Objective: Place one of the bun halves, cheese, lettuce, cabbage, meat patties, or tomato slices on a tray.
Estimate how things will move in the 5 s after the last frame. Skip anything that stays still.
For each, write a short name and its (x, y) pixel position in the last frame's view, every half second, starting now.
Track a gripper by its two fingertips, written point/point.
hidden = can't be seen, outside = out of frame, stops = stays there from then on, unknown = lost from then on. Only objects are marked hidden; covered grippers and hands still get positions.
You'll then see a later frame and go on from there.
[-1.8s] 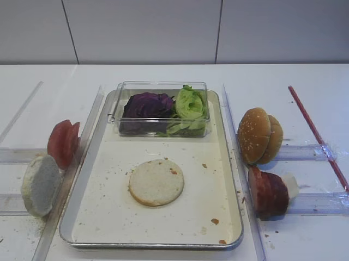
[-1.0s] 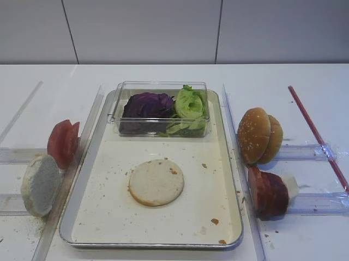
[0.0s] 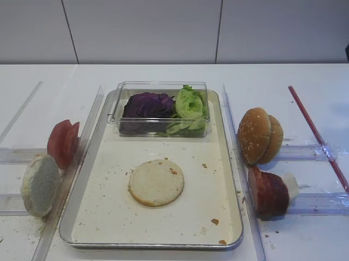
green lettuce leaf: (189, 104) (189, 104) (189, 104) (189, 104) (189, 104) (189, 105) (190, 106) (190, 107) (191, 96) (193, 88) (198, 88)
robot's right gripper: outside (318, 31)/(345, 37) (218, 48)/(242, 51) (172, 82)/(194, 84) (173, 101)/(194, 102) (175, 108)/(196, 108) (177, 111)/(193, 112) (184, 112)/(187, 112) (183, 98)/(184, 98) (179, 79)/(180, 79) (187, 83)/(188, 83)

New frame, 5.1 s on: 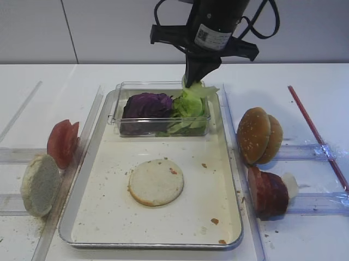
green lettuce leaf: (198, 88) (181, 128) (163, 167) (161, 180) (160, 176) stops
robot's right gripper: (187, 86)/(188, 86) (169, 146)/(170, 146) (148, 172)/(149, 172) (146, 179)/(151, 179) (139, 171)/(170, 166) (133, 155)/(166, 152) (152, 124)/(184, 123) (213, 79)/(243, 82) (286, 72)/(318, 74) (324, 70)/outside (347, 93)/outside

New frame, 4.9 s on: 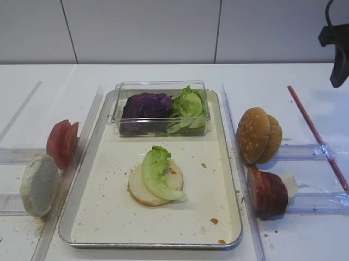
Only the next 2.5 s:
robot's right gripper: (338, 83)/outside outside outside outside stops

